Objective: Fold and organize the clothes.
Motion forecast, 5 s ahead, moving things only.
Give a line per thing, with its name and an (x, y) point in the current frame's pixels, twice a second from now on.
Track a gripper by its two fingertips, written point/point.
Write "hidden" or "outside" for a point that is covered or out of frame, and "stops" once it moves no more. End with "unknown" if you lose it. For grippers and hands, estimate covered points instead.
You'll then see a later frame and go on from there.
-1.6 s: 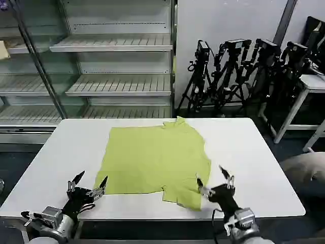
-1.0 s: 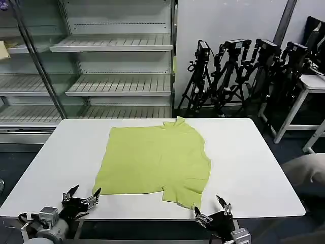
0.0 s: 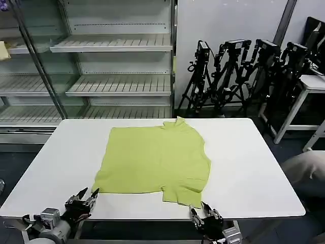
lime green T-shirt: (156, 161) (157, 160) (157, 158) (158, 154) (158, 150) (157, 147) (157, 147) (157, 147) (158, 147) (159, 148) (160, 153)
robot's left gripper: (93, 190)/(93, 190) (95, 189)/(96, 189) (97, 176)/(97, 176) (104, 160)/(104, 160) (109, 150)/(109, 150) (108, 147)/(108, 147) (102, 147)/(113, 147) (98, 148)/(113, 148) (104, 158)/(104, 158) (105, 162)/(106, 162) (105, 170)/(106, 170)
robot's right gripper: (196, 205)/(196, 205) (195, 202)/(195, 202) (196, 185)/(196, 185) (196, 163)/(196, 163) (195, 151)/(195, 151) (194, 145)/(194, 145) (194, 145)/(194, 145) (192, 149)/(207, 144) (204, 163)/(204, 163) (204, 168)/(204, 168) (205, 176)/(205, 176)

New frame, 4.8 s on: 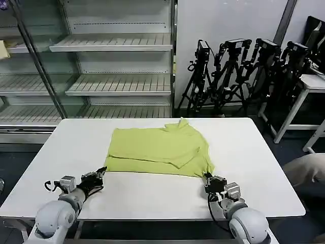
lime green T-shirt: (161, 150) (159, 157) (158, 164) (156, 171) stops
robot's left gripper: (105, 165)/(106, 165) (101, 179)/(102, 179) (84, 190)/(103, 191) (79, 175)/(98, 178) (94, 156)/(111, 158) (99, 143)/(115, 144) (98, 143)/(113, 144) (103, 143)/(103, 143) (106, 144)/(107, 144) stops
robot's right gripper: (204, 172)/(204, 172) (207, 183)/(207, 183) (203, 195)/(220, 187) (203, 177)/(222, 170) (194, 144)/(210, 140) (184, 127)/(199, 125) (177, 129)/(191, 127) (181, 129)/(181, 129) (180, 131)/(180, 131) (180, 130)/(180, 130) (184, 129)/(184, 129)

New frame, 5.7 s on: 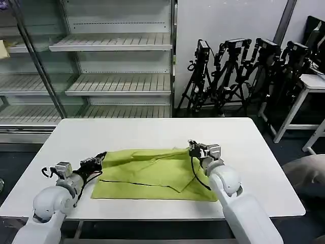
lime green T-shirt: (154, 175) (155, 178) (156, 179) (156, 179) (156, 179) (156, 179) (156, 179) (152, 178) (113, 178) (127, 179) (133, 179)
robot's left gripper: (105, 150)/(105, 150) (105, 158)/(105, 158) (106, 163)/(107, 163) (105, 165)/(105, 165) (94, 163)/(111, 165) (97, 169)/(113, 167) (106, 172)/(106, 172) (103, 171)/(103, 171) (62, 161)/(62, 161) (89, 153)/(89, 153) (135, 159)/(135, 159)
robot's right gripper: (190, 140)/(190, 140) (191, 151)/(191, 151) (191, 156)/(191, 156) (193, 159)/(193, 159) (186, 164)/(201, 159) (189, 164)/(206, 159) (193, 165)/(210, 160) (193, 166)/(210, 162) (193, 166)/(210, 162) (197, 165)/(214, 161) (200, 163)/(218, 159)

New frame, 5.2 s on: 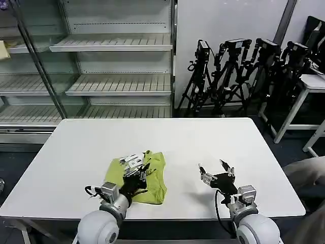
lime green T-shirt: (136, 179) (136, 180) (137, 180) (137, 180) (137, 180) (137, 180) (137, 180) (135, 179) (103, 179) (93, 178) (103, 177)
robot's left gripper: (145, 162)/(146, 162) (153, 161)/(153, 162) (147, 156)/(164, 158) (122, 155)/(140, 156) (104, 167)/(122, 167) (104, 171)/(121, 170) (115, 172)/(115, 172) (117, 172)/(117, 172) (98, 166)/(99, 166) (31, 145)/(32, 145) (111, 163)/(111, 163)
robot's right gripper: (201, 163)/(218, 159) (203, 163)/(221, 159) (204, 161)/(222, 157) (203, 161)/(221, 157) (204, 160)/(222, 156) (205, 159)/(224, 156) (204, 159)/(223, 155) (204, 159)/(223, 155) (202, 159)/(220, 155) (196, 159)/(214, 154) (198, 161)/(217, 156)

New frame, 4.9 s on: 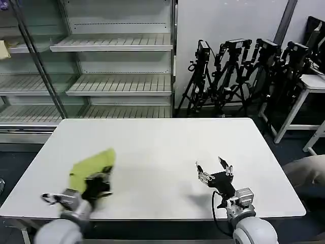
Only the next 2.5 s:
lime green T-shirt: (91, 178) (133, 174) (154, 173) (161, 174) (164, 176) (166, 178)
robot's left gripper: (92, 160)/(93, 160) (152, 159)/(152, 159) (176, 157)/(177, 157) (177, 151)/(195, 161) (150, 141)/(169, 149) (114, 135)/(133, 141)
robot's right gripper: (197, 161)/(216, 157) (204, 156)/(223, 151) (224, 144)/(245, 140) (230, 141)/(251, 138) (226, 139)/(246, 136) (219, 139)/(238, 136)

